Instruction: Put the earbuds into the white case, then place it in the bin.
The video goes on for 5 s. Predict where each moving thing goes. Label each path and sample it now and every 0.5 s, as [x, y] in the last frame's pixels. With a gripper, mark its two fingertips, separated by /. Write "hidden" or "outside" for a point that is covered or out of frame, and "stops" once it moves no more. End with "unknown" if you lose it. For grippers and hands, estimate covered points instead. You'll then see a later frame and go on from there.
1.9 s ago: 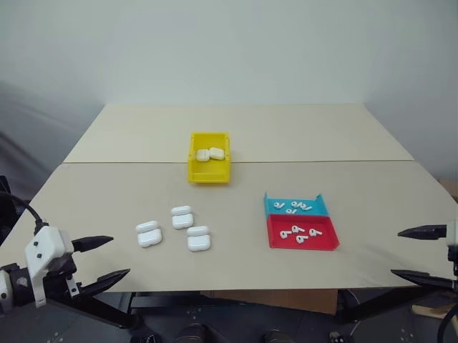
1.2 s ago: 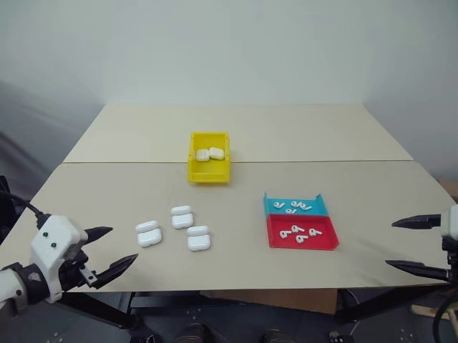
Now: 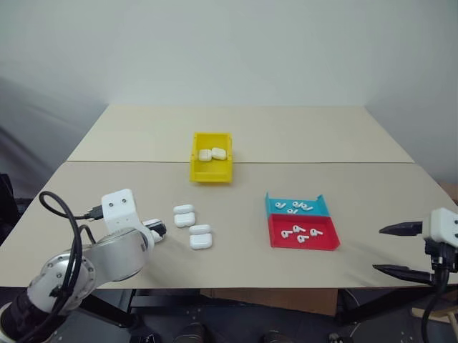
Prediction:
white earbud charging case: [152, 232] [152, 232] [152, 232] [152, 232] [152, 232] hidden hidden [207, 189] [222, 207] [229, 232] [221, 239]
white earbud: [307, 207] [307, 207] [307, 207] [307, 207] [307, 207] [307, 207] [306, 207] [306, 207] [304, 206] [301, 204] [298, 203]
left gripper: [130, 234]/[163, 231] [137, 235]/[168, 228] [135, 238]/[166, 232] [135, 239]/[165, 233] [135, 240]/[165, 234] [140, 239]/[162, 234] [165, 217]/[186, 221] [191, 195]/[209, 208] [215, 201]/[233, 223] [221, 220]/[240, 247] [214, 227]/[233, 254]
right gripper: [379, 231]/[372, 266] [384, 239]/[376, 274] [384, 241]/[376, 275] [384, 242]/[376, 276] [384, 242]/[374, 277] [384, 241]/[374, 275] [376, 231]/[364, 266] [369, 221]/[355, 257] [346, 216]/[335, 250] [318, 215]/[318, 244] [304, 219]/[301, 242]

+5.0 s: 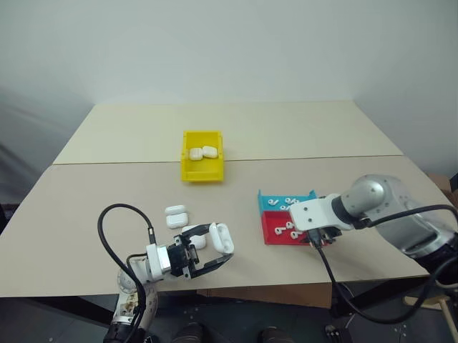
white earbud charging case: [221, 239] [220, 237] [223, 240] [225, 240] [225, 240] [224, 239] [225, 236] [236, 224] [256, 199] stops
white earbud: [296, 234] [294, 234] [294, 234] [294, 234] [294, 234] [294, 234] [293, 229] [293, 198] [305, 136] [263, 169] [261, 182]
left gripper: [214, 227]/[233, 254] [212, 225]/[232, 252] [215, 227]/[235, 254] [217, 228]/[236, 255] [217, 228]/[236, 254] [216, 227]/[236, 253] [217, 224]/[238, 250] [226, 214]/[250, 239] [246, 189]/[273, 219] [246, 191]/[272, 224] [246, 190]/[272, 223]
right gripper: [304, 219]/[301, 242] [296, 224]/[295, 242] [295, 225]/[294, 241] [294, 227]/[294, 240] [293, 230]/[293, 239] [293, 232]/[293, 238] [292, 225]/[292, 232] [293, 192]/[292, 204] [305, 126]/[300, 141] [261, 161]/[258, 177] [260, 174]/[258, 190]

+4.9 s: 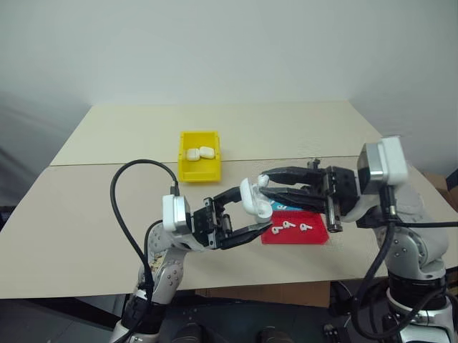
white earbud charging case: [256, 200] [255, 201] [256, 202] [257, 203] [253, 210] [243, 226] [232, 242] stops
white earbud: [262, 182] [260, 185] [260, 188] [259, 192] [254, 199] [244, 215] [235, 231] stops
left gripper: [246, 190]/[273, 223] [245, 191]/[271, 224] [246, 192]/[271, 225] [247, 193]/[272, 226] [243, 199]/[268, 232] [234, 213]/[256, 246] [225, 227]/[244, 260] stops
right gripper: [260, 174]/[258, 189] [259, 177]/[257, 192] [260, 179]/[257, 195] [260, 178]/[258, 197] [266, 179]/[264, 198] [279, 184]/[277, 200] [291, 189]/[290, 202] [292, 191]/[292, 203] [291, 193]/[291, 204] stops

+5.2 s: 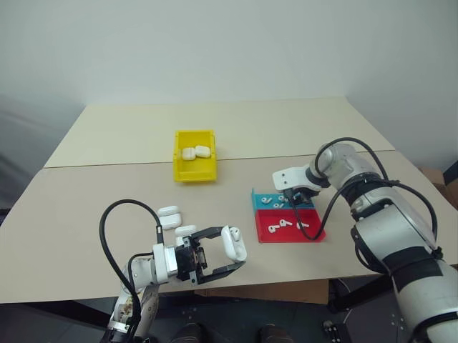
white earbud charging case: [234, 244] [233, 243] [236, 237] [241, 226] [246, 203] [252, 181] [253, 178] [254, 180] [252, 179] [255, 186] [262, 189]
white earbud: [236, 234] [235, 233] [238, 227] [242, 216] [248, 194] [254, 172] [255, 170] [256, 171] [253, 169] [256, 177] hidden
white earbud: [293, 201] [293, 201] [294, 191] [292, 177] [282, 173] [272, 169] [265, 175] [263, 177] [258, 183] [260, 192] [266, 192]
left gripper: [227, 229]/[246, 262] [226, 228]/[246, 260] [228, 223]/[249, 254] [232, 213]/[252, 244] [237, 193]/[259, 223] [242, 174]/[266, 203] [243, 172]/[268, 200] [245, 173]/[270, 202] [242, 172]/[266, 202] [245, 179]/[268, 205] [251, 179]/[274, 204]
right gripper: [291, 197]/[291, 204] [291, 197]/[291, 204] [292, 187]/[292, 194] [291, 171]/[289, 180] [283, 167]/[279, 177] [274, 162]/[268, 174] [267, 168]/[261, 180] [265, 171]/[258, 183] [258, 171]/[254, 191] [287, 119]/[281, 140] [238, 172]/[237, 176]

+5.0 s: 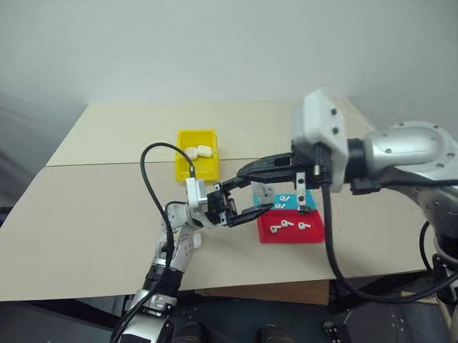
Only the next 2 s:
white earbud charging case: [262, 189] [264, 192] [254, 163] [189, 129] hidden
left gripper: [251, 179]/[274, 204] [253, 181]/[274, 207] [245, 155]/[264, 177] [180, 131]/[197, 134] [196, 144]/[215, 145]
right gripper: [238, 172]/[237, 176] [242, 179]/[241, 183] [271, 119]/[270, 122] [310, 137]/[308, 140] [305, 152]/[304, 154]

